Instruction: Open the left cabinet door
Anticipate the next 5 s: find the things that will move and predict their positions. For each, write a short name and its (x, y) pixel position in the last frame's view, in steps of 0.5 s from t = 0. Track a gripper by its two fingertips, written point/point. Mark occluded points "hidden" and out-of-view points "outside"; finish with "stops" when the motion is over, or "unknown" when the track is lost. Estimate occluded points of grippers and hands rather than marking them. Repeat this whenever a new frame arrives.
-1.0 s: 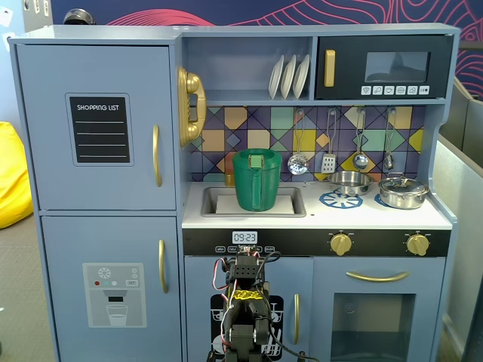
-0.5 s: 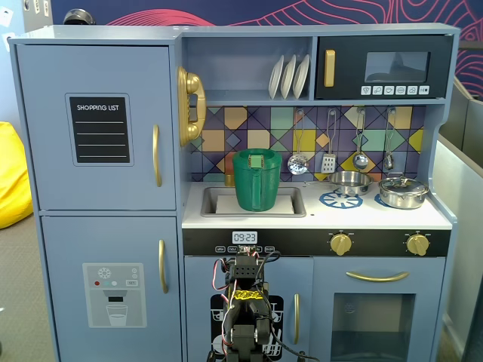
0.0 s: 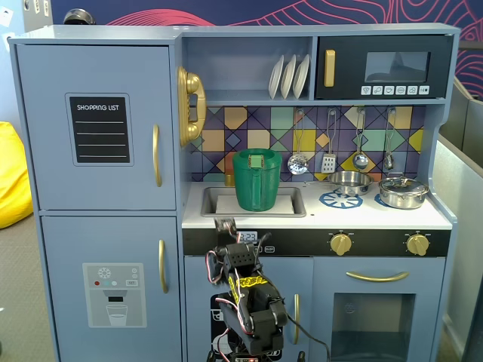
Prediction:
blue cabinet door with shopping list: (98, 130) (98, 130) (98, 130) (97, 130) (95, 132) (93, 134) (92, 135) (89, 136) (78, 140) (68, 143) (66, 144)
gripper: (230, 292)/(229, 292) (185, 212)/(184, 212) (162, 178)/(159, 179) (160, 165)/(156, 167) (143, 166)/(138, 169) (138, 176)/(134, 180) (176, 173)/(172, 175) (159, 177)/(157, 179) (118, 179)/(115, 182) (191, 200)/(188, 202) (251, 293)/(248, 293)

